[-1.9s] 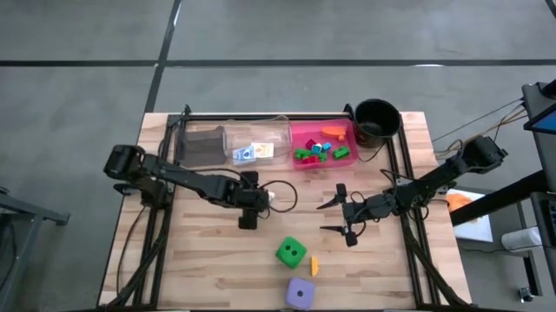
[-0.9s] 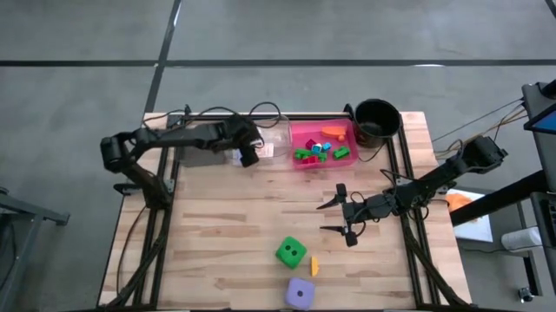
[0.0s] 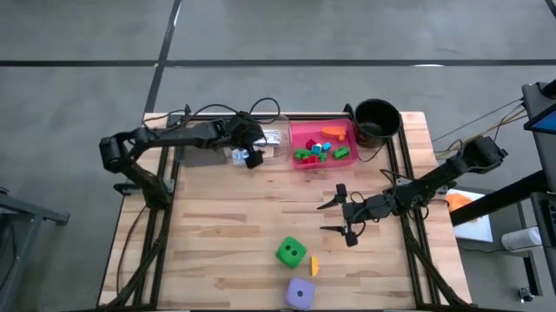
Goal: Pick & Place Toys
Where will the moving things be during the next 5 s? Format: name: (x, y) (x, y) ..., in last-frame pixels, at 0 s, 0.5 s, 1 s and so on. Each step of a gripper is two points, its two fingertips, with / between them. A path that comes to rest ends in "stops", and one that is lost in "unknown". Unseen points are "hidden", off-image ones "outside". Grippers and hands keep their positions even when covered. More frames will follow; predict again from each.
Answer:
yellow-orange toy brick: (314, 266) (314, 266) (314, 265) (314, 265) (314, 262) (312, 257) (313, 254) (317, 253) (325, 226) (329, 175) (324, 162)
green foam die: (291, 252) (291, 252) (291, 252) (291, 252) (291, 252) (290, 251) (284, 252) (280, 253) stops
robot's left gripper: (258, 136)/(264, 152) (279, 171)/(278, 190) (276, 193)/(275, 214) (276, 195)/(275, 215) (273, 214)/(270, 235) (273, 211)/(270, 233) (273, 211)/(271, 232) (274, 209)/(272, 231) (270, 204)/(269, 226) stops
robot's right gripper: (320, 227)/(317, 210) (330, 258)/(323, 242) (320, 280)/(313, 264) (316, 273)/(310, 257) (319, 277)/(313, 260) (318, 275)/(313, 258) (316, 255)/(315, 249) (321, 255)/(320, 253) (327, 241)/(327, 239) (333, 164)/(334, 163) (327, 154)/(329, 149)

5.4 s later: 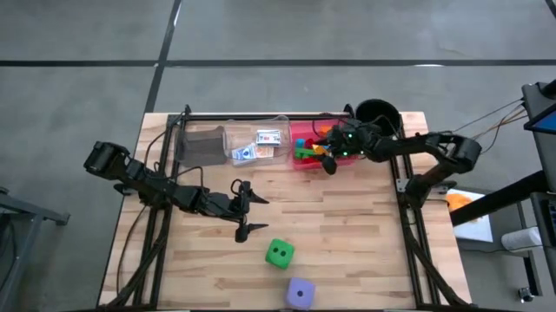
green foam die: (280, 253) (280, 253) (280, 253) (280, 253) (281, 251) (283, 248) (283, 247) (275, 237) (256, 202) (229, 165) (208, 144)
robot's left gripper: (269, 204)/(269, 225) (271, 212)/(267, 233) (272, 222)/(265, 244) (277, 227)/(268, 253) (285, 243)/(275, 267) (284, 233)/(279, 255) (283, 238)/(280, 252) (275, 230)/(274, 241) (253, 202)/(255, 209) (213, 155)/(218, 159) (199, 138)/(203, 140)
robot's right gripper: (310, 156)/(314, 145) (311, 173)/(311, 157) (321, 208)/(320, 190) (324, 217)/(323, 200) (325, 218)/(324, 200) stops

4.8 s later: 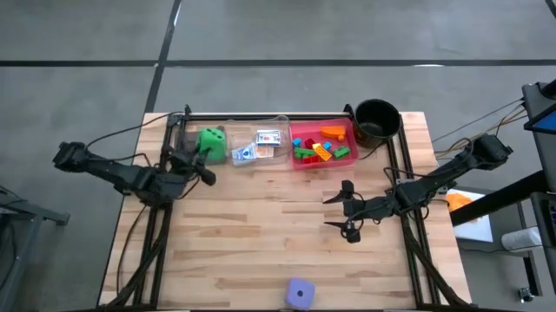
purple foam die: (300, 294) (300, 294) (300, 294) (300, 294) (300, 294) (300, 294) (294, 290) (284, 282) stops
robot's left gripper: (204, 144)/(208, 147) (199, 142)/(203, 144) (196, 145)/(204, 149) (208, 137)/(222, 146) (235, 176)/(236, 188) (234, 184)/(235, 193) (234, 183)/(235, 191) (238, 196)/(237, 205) (260, 223)/(257, 234) (275, 235)/(265, 258) (278, 253)/(264, 276)
robot's right gripper: (324, 222)/(323, 204) (324, 222)/(323, 205) (324, 222)/(322, 205) (325, 230)/(322, 212) (327, 277)/(319, 261) outside (292, 263)/(292, 263) (298, 253)/(298, 253) (317, 252)/(317, 252) (323, 248)/(323, 248) (323, 248)/(323, 248)

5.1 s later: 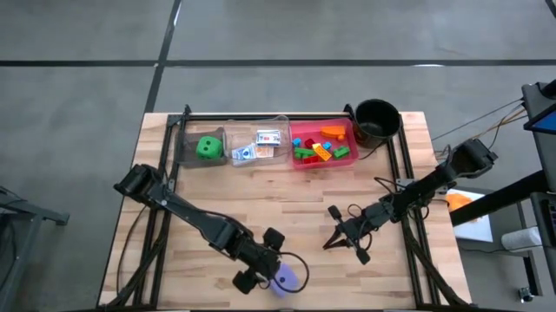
purple foam die: (282, 280) (283, 281) (286, 281) (286, 280) (286, 277) (281, 258) (270, 231) (241, 183) (213, 147) (228, 163) (220, 169)
robot's left gripper: (281, 256)/(266, 279) (288, 266)/(271, 286) (292, 266)/(275, 286) (293, 268)/(277, 286) (292, 266)/(280, 282) (283, 242)/(274, 259) (273, 226)/(269, 245) (234, 174)/(241, 191) (200, 144)/(214, 155) (217, 153)/(226, 166) (213, 164)/(220, 178)

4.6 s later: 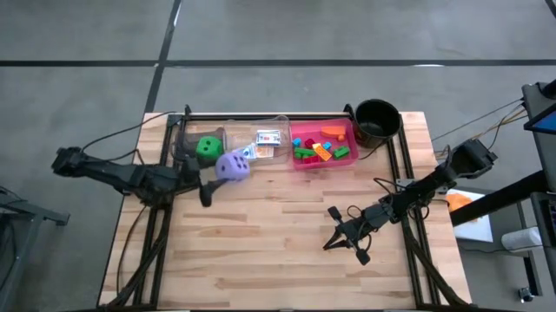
purple foam die: (232, 168) (217, 169) (199, 149) hidden hidden hidden hidden hidden hidden hidden hidden
robot's left gripper: (223, 161)/(229, 176) (209, 162)/(217, 176) (187, 141)/(201, 150) (181, 135)/(196, 141) (182, 140)/(197, 146) (182, 139)/(201, 148) (181, 137)/(200, 145) (182, 137)/(200, 146) (181, 137)/(199, 147) (181, 139)/(200, 148) (183, 129)/(202, 141)

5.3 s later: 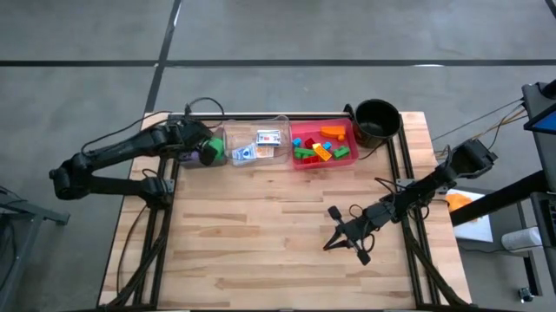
robot's left gripper: (189, 136)/(208, 147) (235, 173)/(233, 198) (222, 213)/(209, 239) (211, 218)/(195, 241) (215, 202)/(206, 227) (216, 197)/(209, 221) stops
robot's right gripper: (323, 249)/(323, 249) (341, 241)/(341, 241) (368, 220)/(368, 220) (365, 212)/(365, 212) stops

